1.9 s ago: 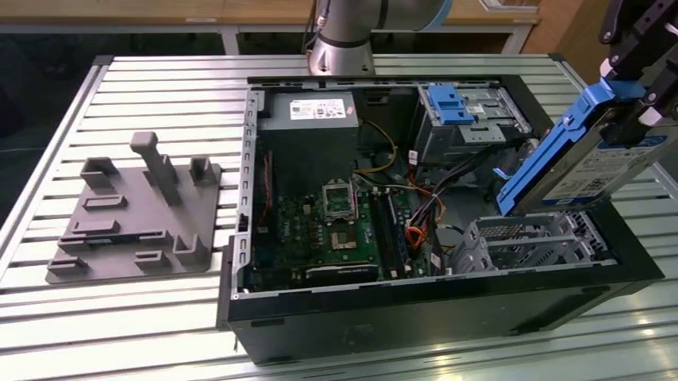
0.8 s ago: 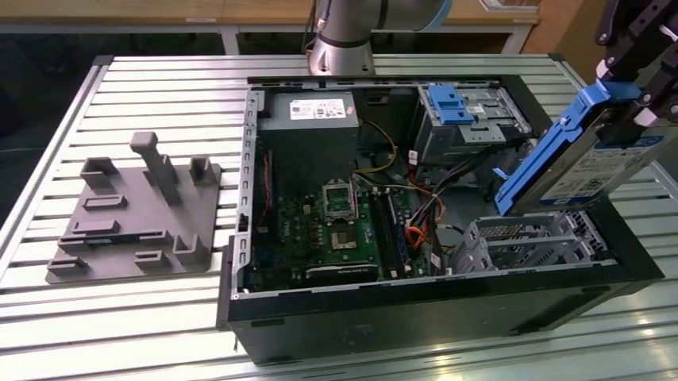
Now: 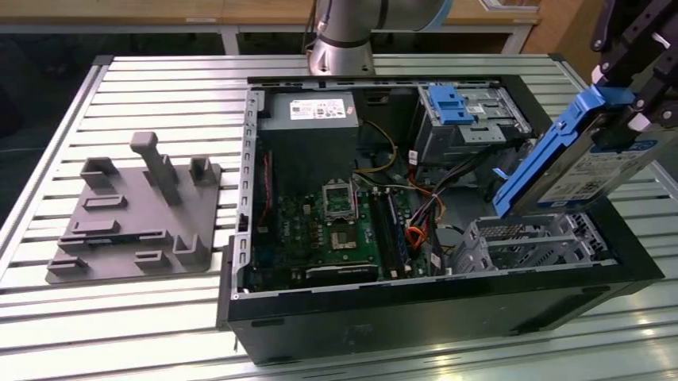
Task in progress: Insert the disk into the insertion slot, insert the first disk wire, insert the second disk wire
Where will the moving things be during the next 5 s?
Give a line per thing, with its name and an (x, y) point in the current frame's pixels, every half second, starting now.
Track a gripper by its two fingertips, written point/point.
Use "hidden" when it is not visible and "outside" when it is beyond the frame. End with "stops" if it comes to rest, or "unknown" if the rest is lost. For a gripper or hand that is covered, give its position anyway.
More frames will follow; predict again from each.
hard disk in blue caddy: (586, 157) (583, 159) (580, 159) (577, 160) (576, 163) (573, 166) (571, 169) (569, 171) (567, 172) stops
gripper: (587, 115)/(605, 139) (584, 117)/(602, 141) (580, 118)/(598, 141) (577, 120)/(594, 144) (574, 124)/(591, 148) (572, 128)/(588, 151) (569, 131)/(585, 155) (567, 134)/(583, 158) (565, 136)/(581, 160) stops

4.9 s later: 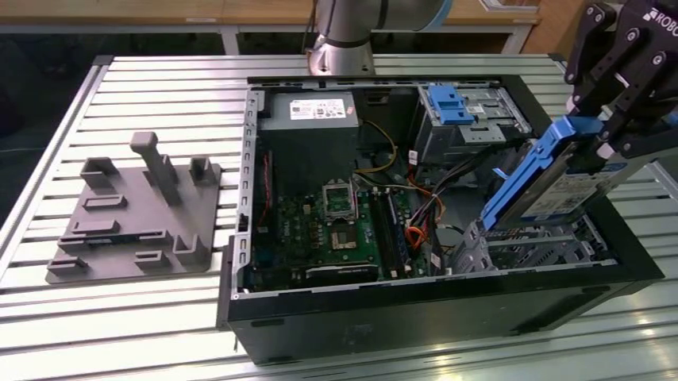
hard disk in blue caddy: (565, 176) (564, 177) (564, 179) (564, 180) (563, 183) (561, 184) (560, 186) (558, 188) (555, 190) (551, 195) (547, 200)
gripper: (563, 140)/(578, 163) (561, 142)/(577, 165) (561, 144)/(577, 167) (561, 146)/(577, 169) (560, 148)/(576, 171) (559, 150)/(574, 173) (557, 152)/(572, 175) (555, 154)/(570, 177) (553, 157)/(568, 180) (550, 161)/(564, 184) (545, 168)/(559, 191)

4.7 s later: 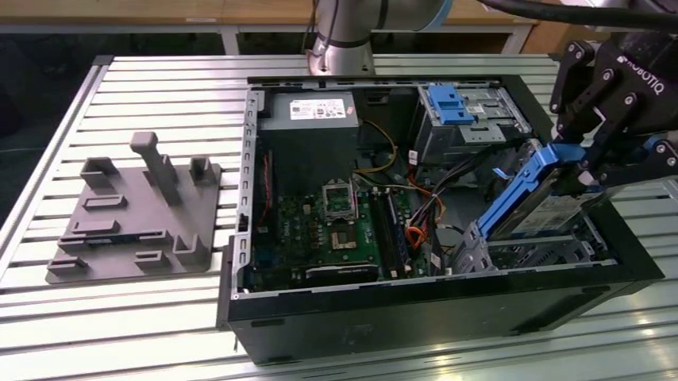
hard disk in blue caddy: (550, 197) (545, 202) (535, 215) (515, 239) (503, 254) stops
gripper: (548, 164)/(562, 187) (543, 170)/(557, 193) (538, 177)/(551, 199) (536, 175)/(552, 203) (534, 169)/(556, 208) (534, 170)/(556, 209) (534, 170)/(556, 209) (534, 170)/(556, 209) (536, 176)/(560, 214) (541, 178)/(566, 215) (550, 173)/(575, 209)

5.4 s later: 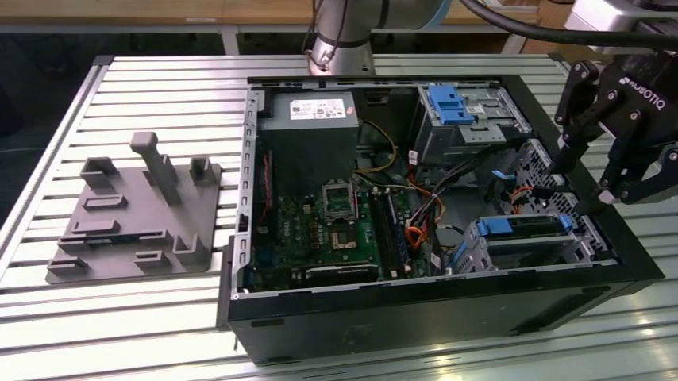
gripper: (557, 174)/(584, 209) (561, 180)/(590, 214) (559, 179)/(586, 213) (550, 172)/(574, 204) (537, 162)/(559, 191) (538, 160)/(559, 188) (542, 163)/(563, 191) (545, 167)/(567, 194) (550, 172)/(572, 198) (549, 175)/(570, 201) (547, 177)/(566, 203)

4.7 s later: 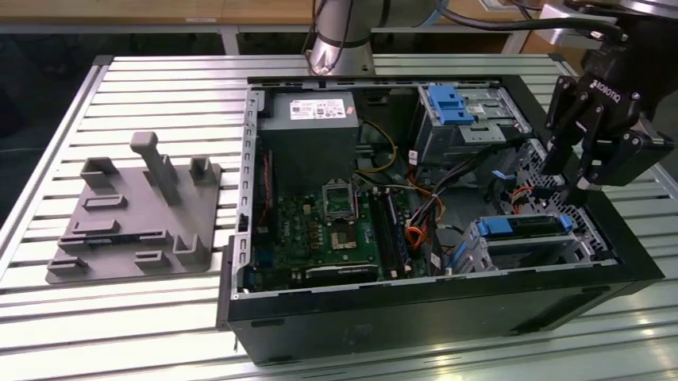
gripper: (547, 176)/(567, 202) (547, 178)/(566, 204) (549, 179)/(569, 204) (544, 175)/(563, 199) (541, 174)/(560, 197) (540, 177)/(558, 200) (538, 179)/(554, 199) (538, 180)/(550, 196) stops

